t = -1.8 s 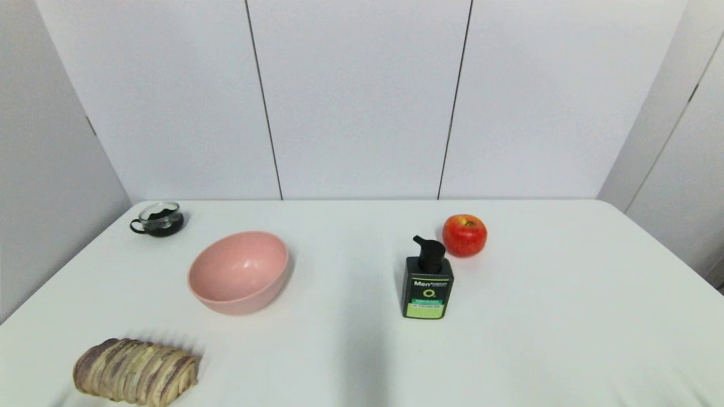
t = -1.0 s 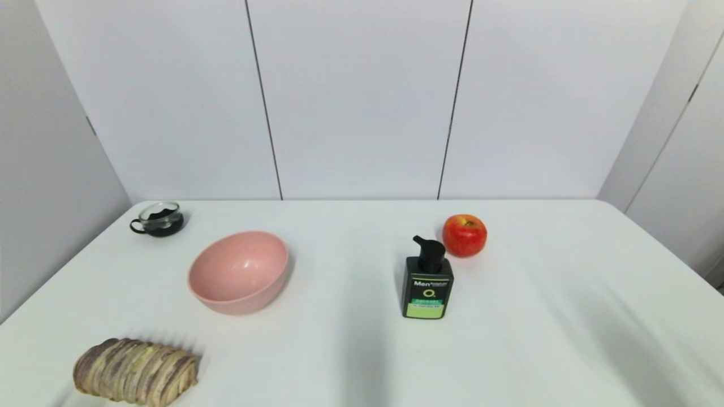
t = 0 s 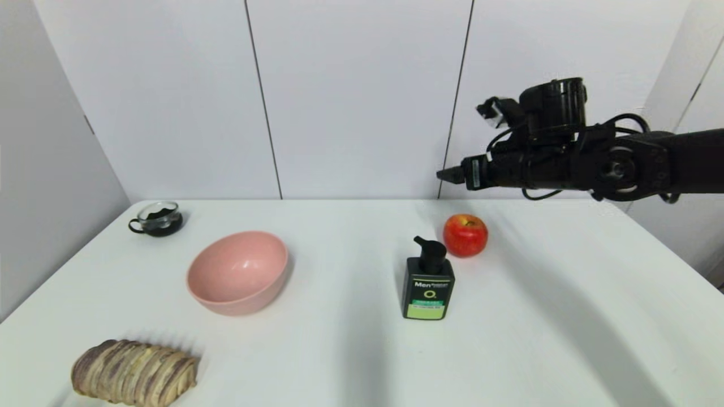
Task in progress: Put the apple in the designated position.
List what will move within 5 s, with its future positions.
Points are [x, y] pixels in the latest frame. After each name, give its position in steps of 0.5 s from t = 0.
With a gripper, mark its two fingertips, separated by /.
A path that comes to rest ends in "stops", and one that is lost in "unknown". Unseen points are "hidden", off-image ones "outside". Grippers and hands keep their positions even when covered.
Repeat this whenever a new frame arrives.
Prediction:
robot's right gripper: [440, 178]/[483, 169] [448, 207]/[490, 197] [450, 226]/[491, 215] [451, 241]/[492, 230] [461, 248]/[488, 240] [475, 243]/[476, 242] [482, 224]/[486, 224] [468, 223]/[496, 215] [453, 221]/[488, 210] [441, 227]/[477, 216] [436, 229]/[469, 219]

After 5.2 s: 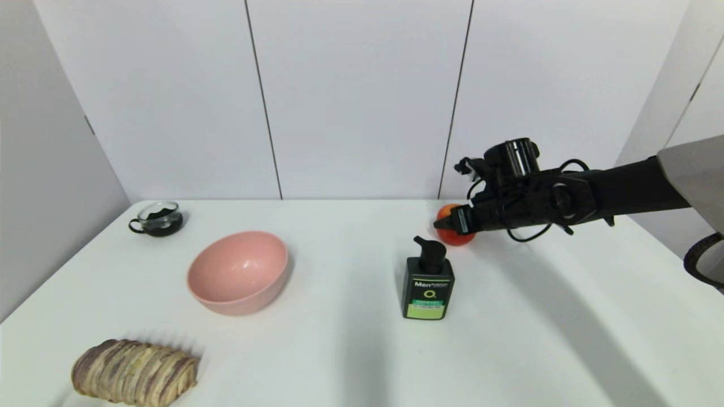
red apple: [456, 225] [459, 210] [423, 162] [385, 156] [379, 192] [366, 219] hidden hidden hidden [354, 289] [354, 289]
robot's right gripper: [438, 230]/[466, 222] [440, 217]/[467, 210] [403, 153]/[433, 146] [355, 148]/[395, 145] [362, 186]/[407, 188] [342, 234]/[388, 233] [340, 266]/[387, 263] [336, 279]/[382, 277] [331, 285]/[376, 283] [327, 283]/[382, 281] [334, 261]/[400, 254]

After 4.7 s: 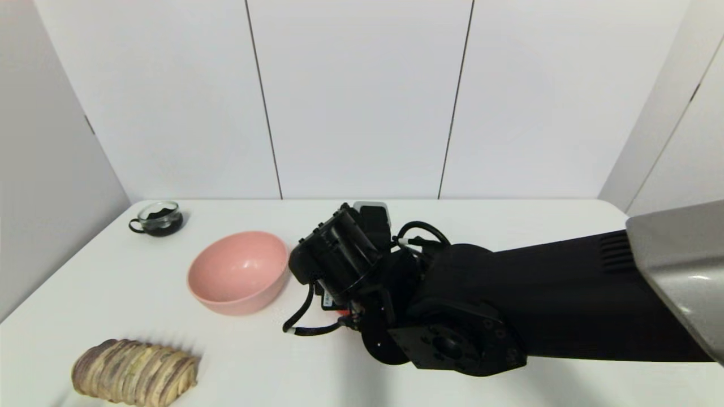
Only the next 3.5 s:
robot's right gripper: [327, 278]/[384, 276] [339, 251]/[410, 239] [455, 160]/[527, 153] [701, 205]/outside outside outside outside outside

